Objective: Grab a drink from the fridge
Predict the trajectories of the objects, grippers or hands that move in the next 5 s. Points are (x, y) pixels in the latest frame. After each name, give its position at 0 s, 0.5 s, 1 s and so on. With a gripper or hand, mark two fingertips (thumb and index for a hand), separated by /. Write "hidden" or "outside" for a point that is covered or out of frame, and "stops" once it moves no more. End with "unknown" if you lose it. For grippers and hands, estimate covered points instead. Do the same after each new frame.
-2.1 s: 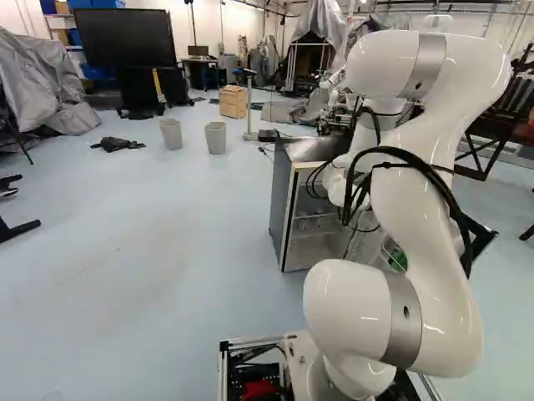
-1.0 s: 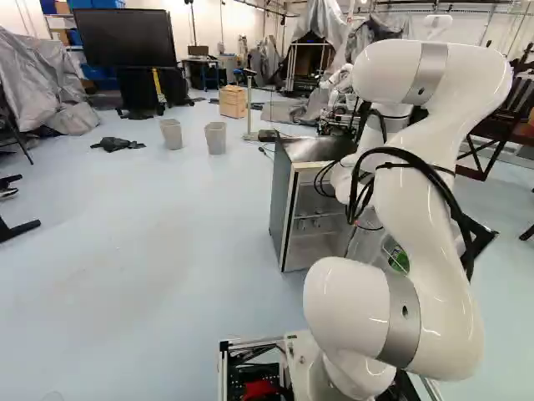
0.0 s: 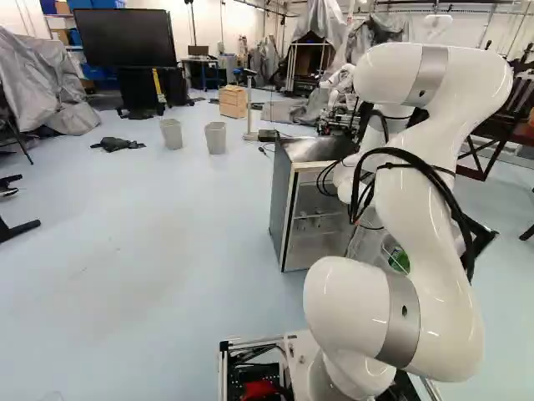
robot's right gripper: (388, 200)/(405, 214) (392, 203)/(402, 211) (392, 202)/(402, 210) (392, 199)/(402, 207) (392, 196)/(402, 203) (388, 193)/(399, 200) (375, 189)/(386, 195) (357, 183)/(368, 188) (340, 178)/(351, 181) (324, 176)/(335, 178) (324, 169)/(336, 170)

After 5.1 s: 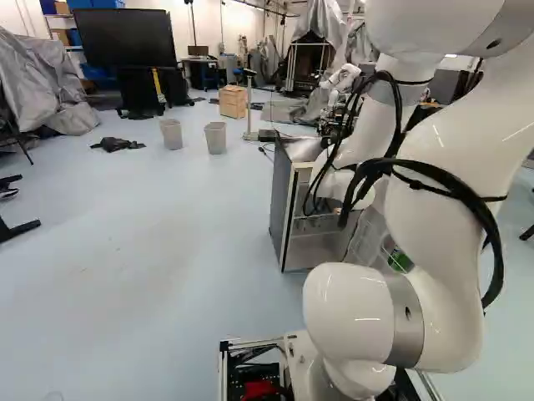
robot's right gripper: (324, 167)/(336, 169) (325, 162)/(337, 163) (324, 160)/(336, 161) (323, 158)/(335, 159) (324, 157)/(336, 158) (323, 151)/(335, 152) (321, 149)/(332, 150) (319, 148)/(330, 149) (318, 149)/(328, 150) (312, 149)/(335, 150) (310, 153)/(341, 154)

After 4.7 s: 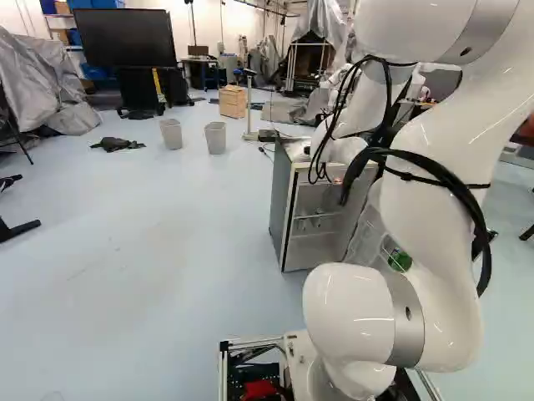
human hand: outside outside outside outside outside outside (3, 367)/(17, 387) outside (23, 196)/(26, 216) outside outside
robot's right gripper: (309, 150)/(339, 151) (312, 155)/(343, 156) (322, 153)/(356, 155) (337, 149)/(374, 152) (352, 151)/(391, 156) (368, 154)/(409, 160) (385, 157)/(428, 165) (397, 157)/(441, 166) (402, 162)/(446, 172) (410, 171)/(453, 183) (417, 170)/(458, 186)

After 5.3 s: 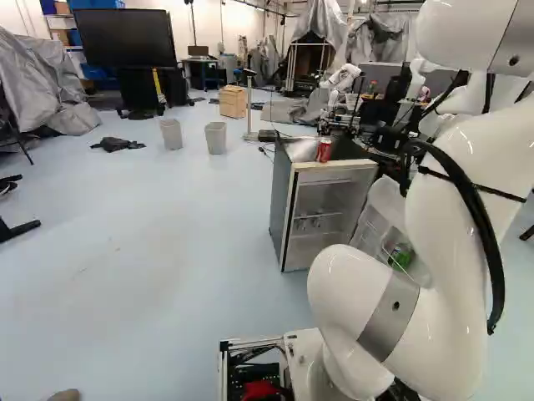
mini fridge door: (407, 241) (407, 241) (407, 241) (407, 241) (407, 241) (407, 241) (405, 242) (401, 244) (395, 246) (389, 248) (380, 249)
robot's right gripper: (421, 168)/(457, 188) (427, 169)/(459, 193) (443, 175)/(477, 200) (440, 185)/(477, 210) (432, 193)/(472, 217) (432, 194)/(472, 218) (431, 195)/(471, 220) (428, 197)/(468, 222) (423, 199)/(465, 225) (417, 201)/(458, 227) (408, 202)/(449, 229)

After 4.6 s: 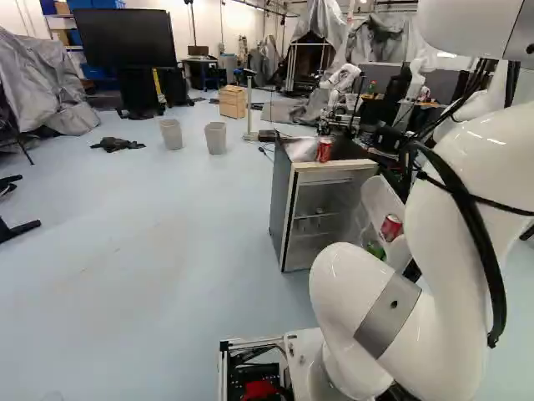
mini fridge door: (388, 248) (378, 249) (369, 249) (360, 250) (352, 248) (345, 247) stops
robot's right gripper: (415, 201)/(457, 228) (406, 203)/(447, 229) (395, 204)/(436, 229) (380, 203)/(421, 228) (366, 202)/(406, 225) (372, 205)/(414, 227) (381, 215)/(429, 230) (380, 224)/(428, 228) (376, 231)/(417, 225) (365, 224)/(399, 211) (356, 220)/(388, 205)

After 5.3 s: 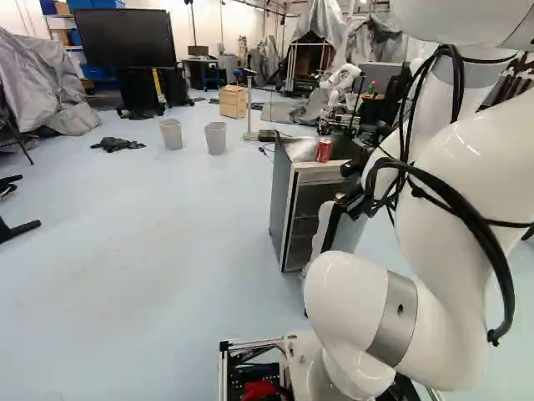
mini fridge door: (342, 246) (338, 243) (334, 239) (331, 235) (329, 229) (327, 224) stops
robot's right gripper: (352, 217)/(382, 202) (346, 211)/(374, 196) (341, 206)/(367, 190) (335, 201)/(360, 185) (327, 196)/(353, 183) (322, 193)/(348, 181) (318, 191)/(343, 179) (318, 192)/(344, 180) (318, 192)/(347, 186) (317, 190)/(347, 186) (316, 188)/(345, 184)

